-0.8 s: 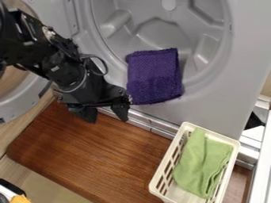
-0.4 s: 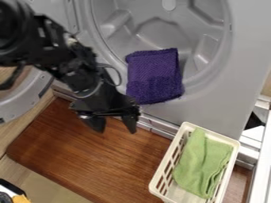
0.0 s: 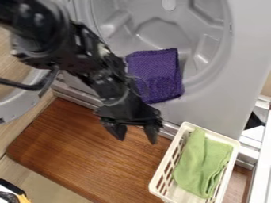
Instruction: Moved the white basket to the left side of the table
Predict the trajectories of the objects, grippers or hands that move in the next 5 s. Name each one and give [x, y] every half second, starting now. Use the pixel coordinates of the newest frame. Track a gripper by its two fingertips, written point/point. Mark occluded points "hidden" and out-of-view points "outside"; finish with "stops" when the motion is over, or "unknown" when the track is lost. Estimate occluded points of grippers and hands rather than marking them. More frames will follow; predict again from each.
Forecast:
white plastic basket: [196, 168] [196, 168] [194, 168] [190, 166] [193, 166] [187, 161] [163, 147] [122, 134] [94, 132] [92, 135] [91, 137]
green cloth: [202, 164] [202, 164] [200, 163] [196, 160] [197, 161] [191, 154] [167, 138] [129, 126] [102, 125] [100, 128] [99, 130]
purple knitted cloth: [154, 77] [154, 77] [154, 77] [154, 77] [154, 77] [154, 77] [154, 77] [153, 78] [151, 91] [150, 112] [149, 125]
black robot gripper: [122, 140]/[154, 143] [131, 148]/[163, 155] [142, 156]/[168, 164] [153, 163]/[165, 167] [158, 165]/[167, 168] [152, 157]/[161, 160] [127, 140]/[137, 144] [88, 129]/[98, 133] [63, 128]/[72, 132] [61, 129]/[77, 133] [60, 125]/[81, 129]

